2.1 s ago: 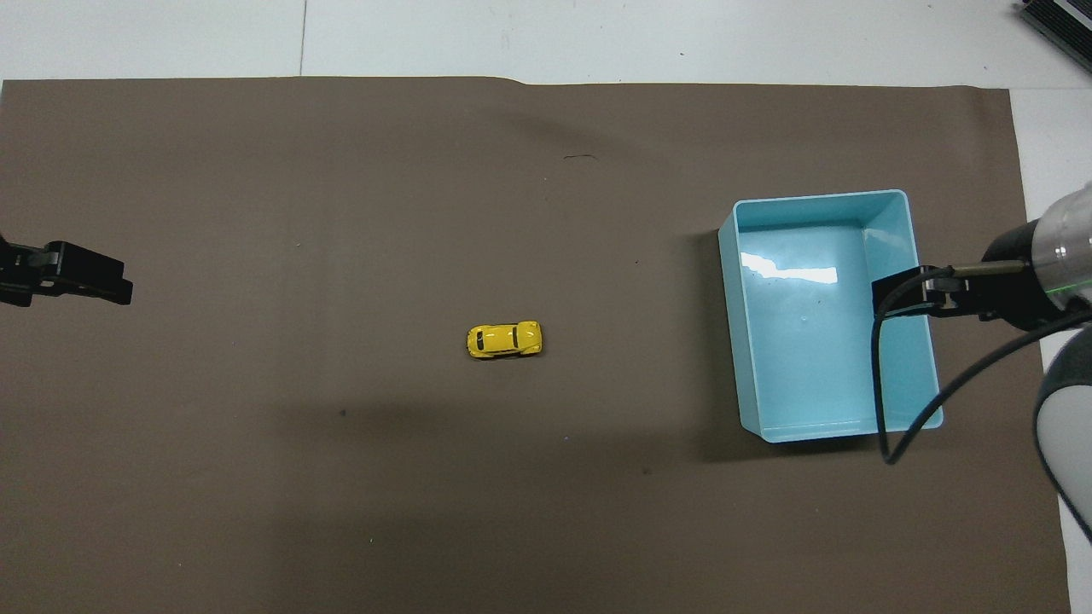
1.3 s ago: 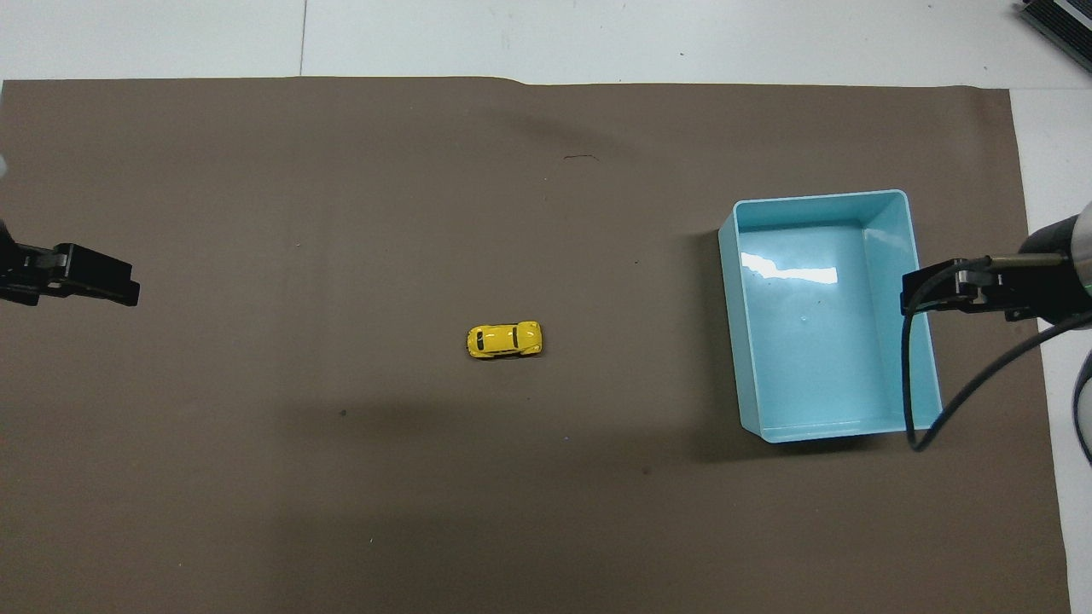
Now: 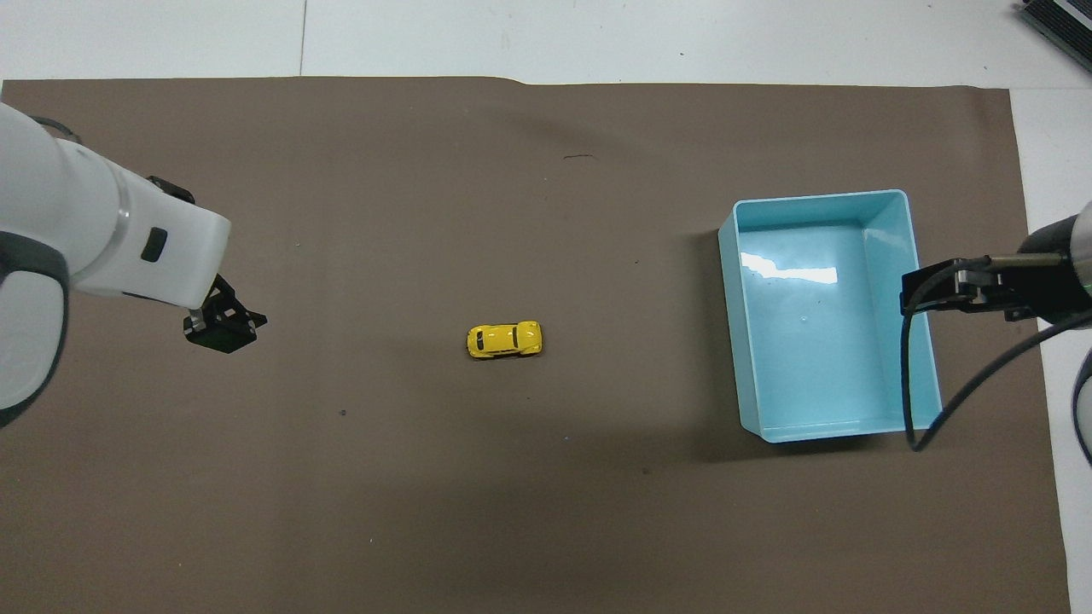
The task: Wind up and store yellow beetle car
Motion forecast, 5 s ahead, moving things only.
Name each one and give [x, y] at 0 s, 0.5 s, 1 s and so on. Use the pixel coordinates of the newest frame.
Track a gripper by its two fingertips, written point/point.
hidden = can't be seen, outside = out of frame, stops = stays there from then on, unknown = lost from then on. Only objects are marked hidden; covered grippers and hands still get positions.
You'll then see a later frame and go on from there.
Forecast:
yellow beetle toy car: [505, 339] [505, 339] [505, 339] [505, 339] [505, 339] [505, 338] [505, 338] [491, 338] [461, 337] [424, 335] [384, 333]
robot's left gripper: [285, 320]/[254, 244] [343, 326]/[329, 253] [429, 342]/[419, 277] [477, 367]/[463, 305] [498, 370]/[481, 313] [505, 364]/[491, 317] [501, 353]/[494, 326] [487, 351]/[483, 323] [443, 349]/[440, 321] [409, 347]/[408, 318] [365, 342]/[366, 314]

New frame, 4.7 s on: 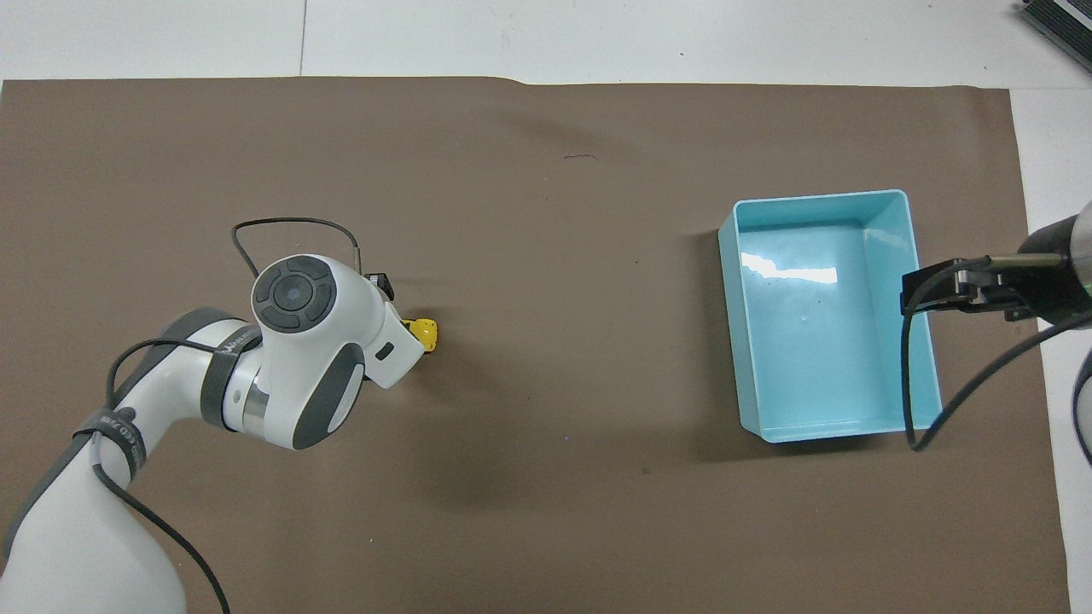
yellow beetle toy car: [401, 334] [370, 331] [485, 340] [624, 354] [688, 356] stops
robot's left gripper: [391, 345]/[390, 317] [351, 342]/[351, 310] [324, 340]/[320, 276] [256, 296]/[212, 241] [216, 272]/[143, 246] [197, 258]/[114, 254] [180, 261]/[91, 266] [168, 265]/[80, 273] [168, 280]/[81, 288] stops
robot's right gripper: [1005, 309]/[910, 303] [1005, 309]/[910, 303] [1005, 309]/[910, 303] [1005, 309]/[910, 303] [1004, 305]/[908, 301] [1000, 283]/[910, 309] [965, 268]/[898, 329] [853, 281]/[828, 363] [800, 287]/[802, 368] [746, 307]/[756, 379] [728, 315]/[739, 385]

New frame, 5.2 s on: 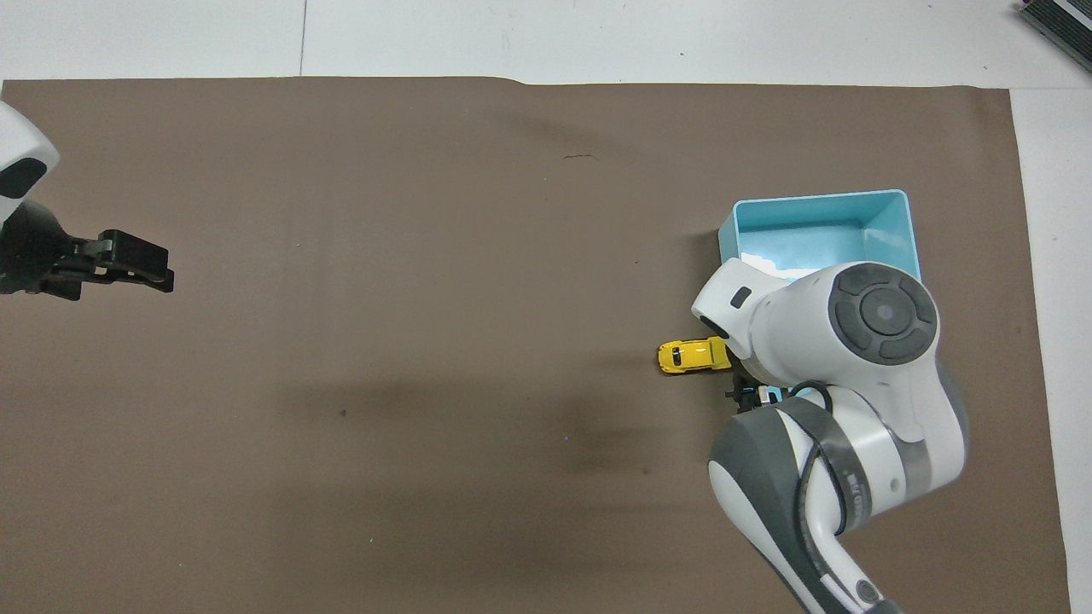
yellow beetle toy car: [696, 355] [696, 355] [696, 355] [696, 355] [678, 349] [685, 328] [723, 305] [814, 293] [835, 300] [813, 326] [810, 330]
robot's right gripper: [724, 320]/[735, 388] [705, 328]/[715, 392] [691, 323]/[702, 383] [688, 334]/[695, 370] [672, 334]/[678, 361] [673, 308]/[679, 338] [728, 284]/[732, 316] [804, 275]/[811, 306] [824, 290]/[830, 319] [804, 313]/[810, 341] [803, 315]/[808, 343]

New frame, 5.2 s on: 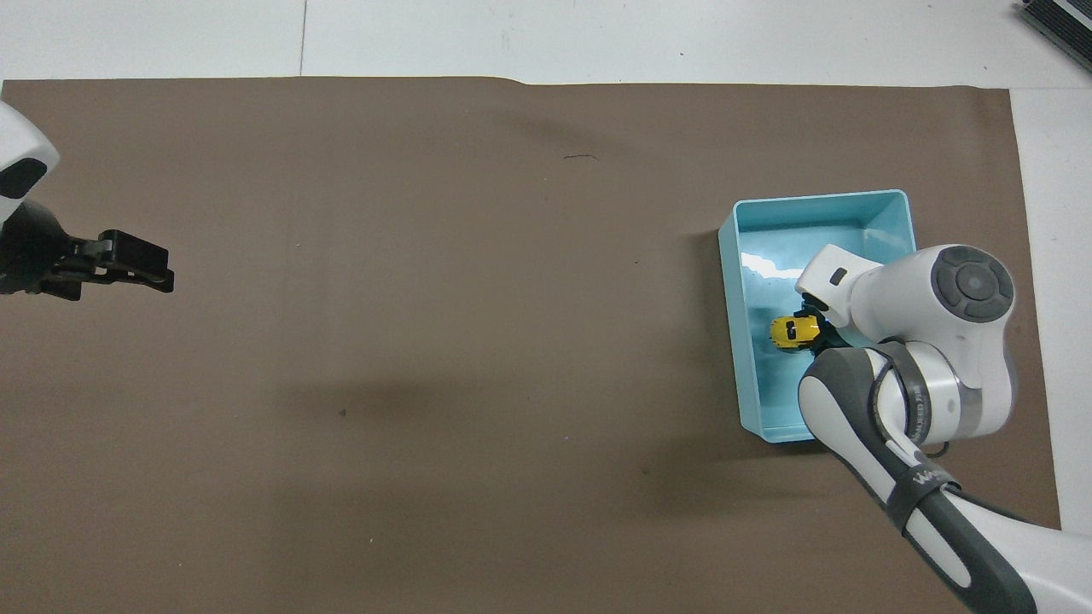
robot's right gripper: [801, 317]/[806, 345] [805, 295]/[816, 350] [849, 261]/[842, 327] [871, 257]/[835, 320] [907, 299]/[831, 334] [915, 318]/[830, 331] [856, 332]/[769, 344] [897, 329]/[805, 337] [918, 315]/[825, 319] [976, 299]/[883, 294] [1050, 264]/[960, 264]

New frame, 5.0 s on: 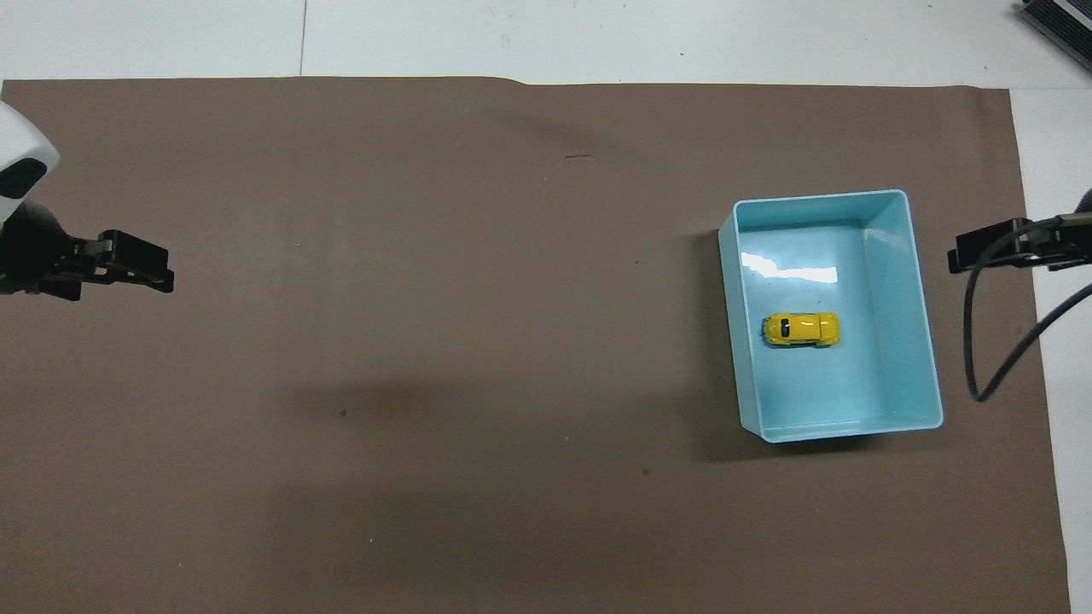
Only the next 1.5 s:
robot's right gripper: [1050, 263]/[959, 264] [1044, 257]/[954, 259] [1023, 247]/[935, 249] [1006, 253]/[920, 257]

